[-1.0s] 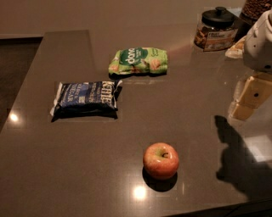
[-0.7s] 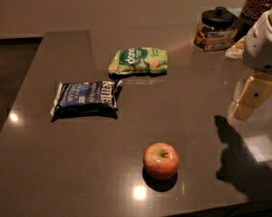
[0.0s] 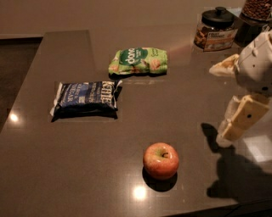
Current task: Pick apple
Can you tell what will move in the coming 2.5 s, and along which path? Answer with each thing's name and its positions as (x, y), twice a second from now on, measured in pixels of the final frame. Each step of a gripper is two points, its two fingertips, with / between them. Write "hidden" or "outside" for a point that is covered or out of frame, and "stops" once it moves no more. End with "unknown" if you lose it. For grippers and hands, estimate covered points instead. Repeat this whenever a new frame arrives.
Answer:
red apple: (161, 161) (161, 161) (161, 161) (161, 161) (161, 161) (166, 155)
robot gripper: (210, 71)/(222, 144) (183, 89)/(200, 167) (165, 108)/(184, 188) (155, 123)/(173, 199) (150, 133)/(167, 197) (155, 135)/(166, 182)

